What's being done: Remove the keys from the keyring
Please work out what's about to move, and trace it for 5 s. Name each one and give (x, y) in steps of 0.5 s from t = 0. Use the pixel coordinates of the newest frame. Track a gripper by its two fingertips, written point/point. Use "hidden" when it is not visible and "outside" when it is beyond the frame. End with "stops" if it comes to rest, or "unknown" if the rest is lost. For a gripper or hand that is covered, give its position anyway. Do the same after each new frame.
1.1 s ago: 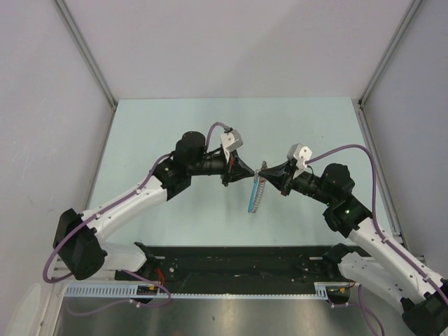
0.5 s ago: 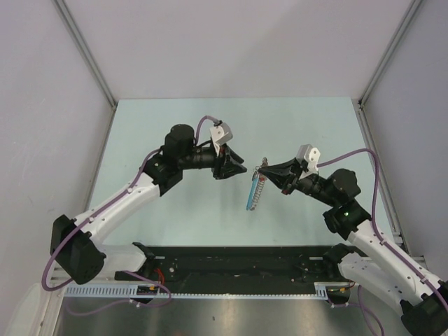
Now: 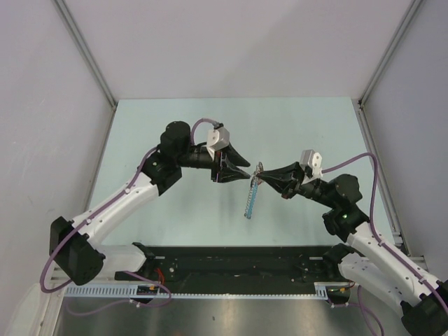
large keyring with blue handle: (253, 192) (256, 192) (255, 191) (255, 192) (254, 190) (252, 194) (249, 197) (249, 198) (247, 199) (249, 196) (246, 192)
small black-headed key: (253, 181) (252, 182) (253, 183) (253, 184) (252, 183) (249, 185) (246, 187) (246, 186) (243, 186) (243, 182) (243, 179)
robot's left gripper: (250, 166)/(250, 176) (255, 171)/(255, 179) (256, 172)/(255, 177) (256, 173)/(255, 176) (255, 176)/(255, 176) (253, 178)/(253, 178) (251, 180)/(251, 180) (251, 180)/(251, 180) (250, 180)/(250, 180) (246, 177)/(246, 177) (245, 175)/(245, 175)
robot's right gripper: (258, 172)/(258, 172) (258, 172)/(258, 172) (257, 174)/(257, 174) (257, 174)/(257, 174) (257, 174)/(257, 174) (258, 180)/(259, 176) (254, 179)/(257, 172) (252, 186)/(253, 181) (251, 182)/(251, 182) (254, 179)/(254, 179) (253, 175)/(253, 175)

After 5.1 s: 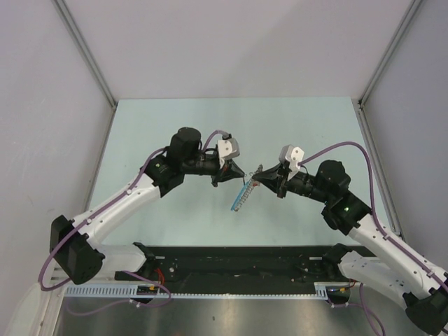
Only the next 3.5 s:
large keyring with blue handle: (246, 191) (257, 184) (280, 168) (297, 160) (302, 163) (299, 169) stops
small black-headed key: (244, 179) (232, 166) (222, 157) (211, 152) (202, 152) (196, 162) hidden hidden
robot's left gripper: (244, 174)/(244, 174) (233, 161)/(233, 161) (221, 149)/(221, 149) (210, 147)/(210, 147) (199, 146)/(199, 146) (191, 155)/(191, 155) (184, 155)/(195, 156) (193, 141)/(212, 151)
robot's right gripper: (253, 175)/(253, 175) (263, 166)/(263, 166) (297, 152)/(297, 152) (312, 157)/(312, 157) (308, 153)/(330, 160) (299, 156)/(319, 163) (291, 160)/(312, 165) (290, 159)/(311, 164)

